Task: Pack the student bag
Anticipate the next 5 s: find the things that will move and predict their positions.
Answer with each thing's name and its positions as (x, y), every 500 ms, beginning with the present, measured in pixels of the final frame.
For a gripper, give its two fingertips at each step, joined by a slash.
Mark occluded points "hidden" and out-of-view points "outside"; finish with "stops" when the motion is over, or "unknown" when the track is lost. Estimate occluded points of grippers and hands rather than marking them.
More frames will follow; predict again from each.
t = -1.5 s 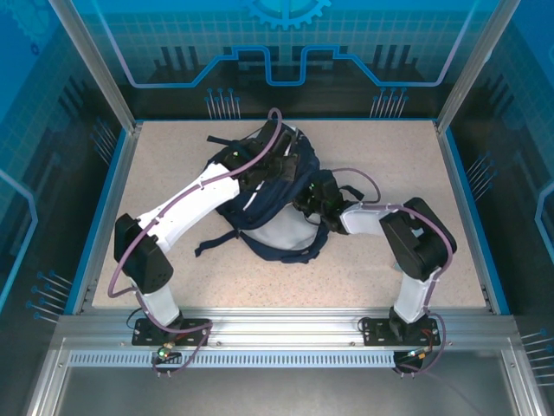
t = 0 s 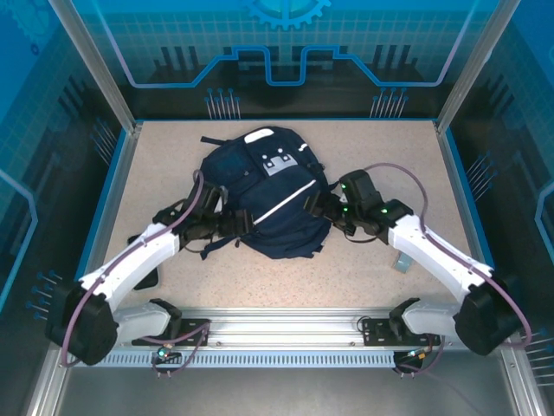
navy blue backpack: (266, 191) (264, 188) (262, 186) (261, 184) (261, 184) (259, 184) stops
robot's left gripper: (219, 227)/(247, 223) (218, 250)/(242, 247) (230, 249)/(245, 247) (239, 241)/(248, 241) (241, 238)/(245, 238) (246, 237)/(246, 237) (265, 243)/(265, 243) (260, 231)/(276, 231) (220, 226)/(243, 216) (218, 236)/(239, 221) (232, 239)/(246, 224)
robot's right gripper: (310, 207)/(333, 220) (287, 212)/(310, 222) (287, 205)/(308, 213) (288, 198)/(306, 204) (296, 200)/(315, 205) (302, 225)/(316, 230) (291, 228)/(300, 234) (299, 221)/(313, 227) (266, 228)/(283, 225) (264, 231)/(277, 230) (266, 230)/(272, 230)

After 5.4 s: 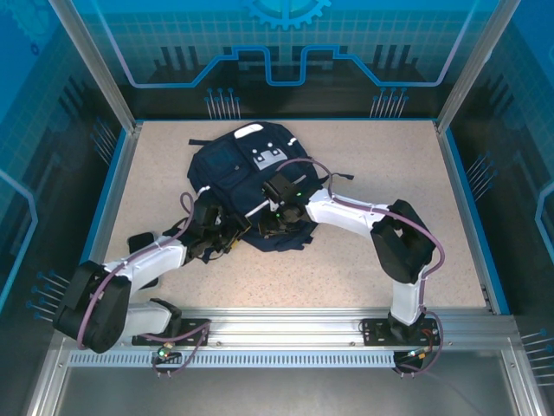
robot's left gripper: (239, 238)/(248, 226) (241, 241)/(248, 231) (243, 239)/(248, 233) (244, 236)/(244, 236) (244, 233)/(244, 233) (224, 215)/(228, 211) (226, 233)/(238, 218) (241, 237)/(252, 220) (242, 232)/(248, 223) (244, 228)/(244, 227) (227, 225)/(227, 224)
robot's right gripper: (265, 231)/(272, 230) (268, 232)/(270, 232) (270, 228)/(271, 227) (296, 223)/(296, 223) (318, 218)/(319, 218) (285, 240)/(285, 239) (300, 211)/(314, 211) (291, 212)/(308, 208) (294, 220)/(303, 217) (301, 219)/(302, 219) (313, 207)/(313, 207)

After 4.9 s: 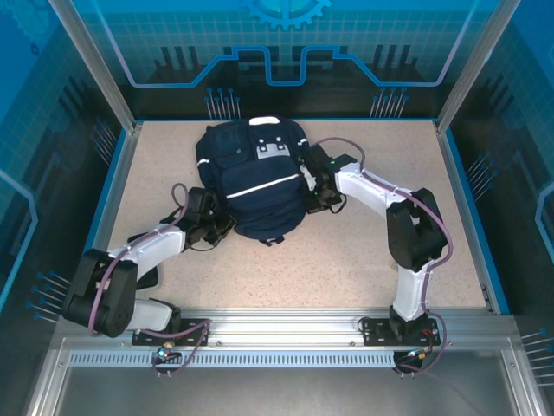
navy blue backpack: (256, 179) (242, 185) (240, 185) (240, 185) (240, 185) (240, 185) (260, 191) stops
robot's left gripper: (232, 225)/(232, 225) (195, 234)/(205, 222) (207, 237)/(216, 219) (215, 236)/(218, 228) (217, 234)/(218, 233) (220, 231)/(221, 229) (219, 227)/(232, 213) (251, 200)/(264, 195) (255, 186)/(265, 182) stops
robot's right gripper: (314, 209)/(315, 209) (279, 225)/(279, 224) (264, 231)/(264, 230) (264, 231)/(265, 230) (294, 212)/(294, 212) (297, 198)/(298, 198) (320, 199)/(327, 199) (305, 170)/(319, 171) (297, 180)/(310, 179) (302, 189)/(307, 188) (311, 190)/(311, 190)

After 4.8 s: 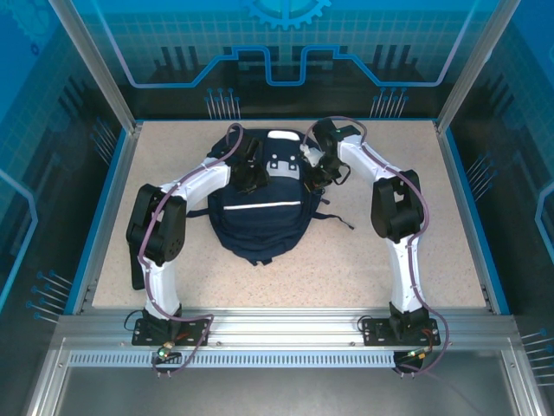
robot's left gripper: (255, 188)/(265, 184) (261, 184)/(270, 180) (265, 182)/(271, 178) (265, 182)/(270, 179) (266, 181)/(271, 177) (258, 178)/(272, 169) (251, 216)/(267, 207) (254, 221)/(269, 212) (270, 231)/(284, 223) (265, 231)/(279, 222) (265, 231)/(279, 222)
robot's right gripper: (310, 190)/(312, 189) (312, 192)/(312, 191) (313, 209)/(314, 209) (304, 228)/(304, 227) (292, 233)/(292, 232) (303, 215)/(319, 214) (299, 212)/(306, 216) (297, 214)/(303, 217) (291, 213)/(294, 214) (287, 204)/(296, 209) (282, 207)/(290, 212)

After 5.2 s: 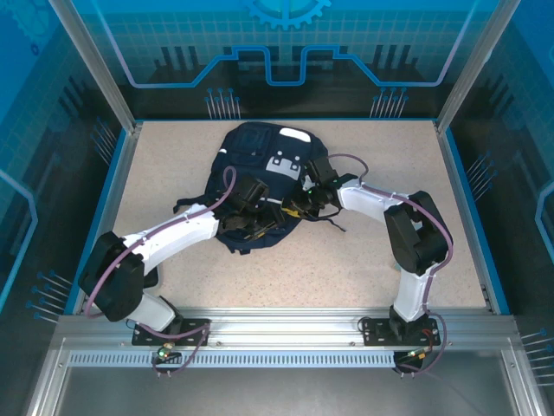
navy blue backpack: (264, 185) (263, 185) (263, 185) (263, 185) (265, 185) (271, 188) (279, 191) stops
robot's left gripper: (265, 231)/(279, 222) (266, 230)/(280, 221) (271, 225)/(280, 219) (274, 224)/(276, 223) (259, 227)/(259, 227) (256, 225)/(256, 225) (289, 232)/(289, 232) (293, 232)/(293, 232) (288, 231)/(288, 231) (273, 233)/(283, 235) (294, 237)/(307, 238)
robot's right gripper: (283, 208)/(287, 211) (280, 200)/(281, 201) (278, 198)/(279, 199) (278, 198)/(279, 198) (288, 198)/(289, 199) (294, 192)/(305, 199) (308, 203)/(317, 212) (306, 202)/(313, 211) (311, 209)/(311, 210) (314, 207)/(315, 208) (314, 206)/(314, 206)

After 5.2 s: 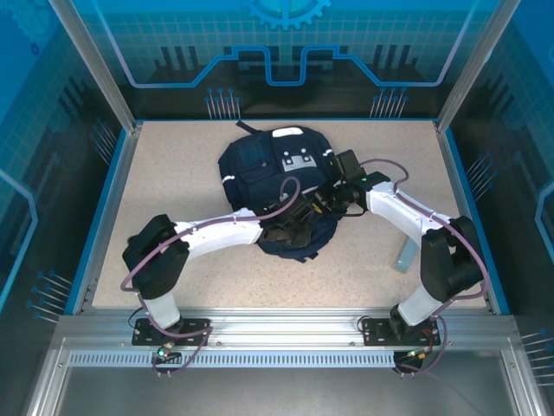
navy blue backpack: (280, 191) (281, 191) (281, 191) (280, 190) (273, 187) stops
black smartphone: (143, 261) (143, 261) (143, 261) hidden (143, 261) (143, 261) (145, 259) (149, 257) (186, 246) stops
robot's left gripper: (295, 237)/(303, 238) (291, 236)/(291, 236) (256, 231)/(256, 231) (240, 210)/(240, 210) (201, 203)/(226, 197) (134, 243)/(159, 221) (130, 259)/(149, 234) (137, 253)/(155, 230) (172, 245)/(190, 222) (169, 243)/(194, 225) (173, 242)/(195, 230)
robot's right gripper: (314, 205)/(314, 206) (315, 205)/(316, 205) (318, 202)/(318, 202) (316, 201)/(316, 201) (293, 200)/(297, 204) (284, 186)/(304, 200) (285, 187)/(306, 201) stops

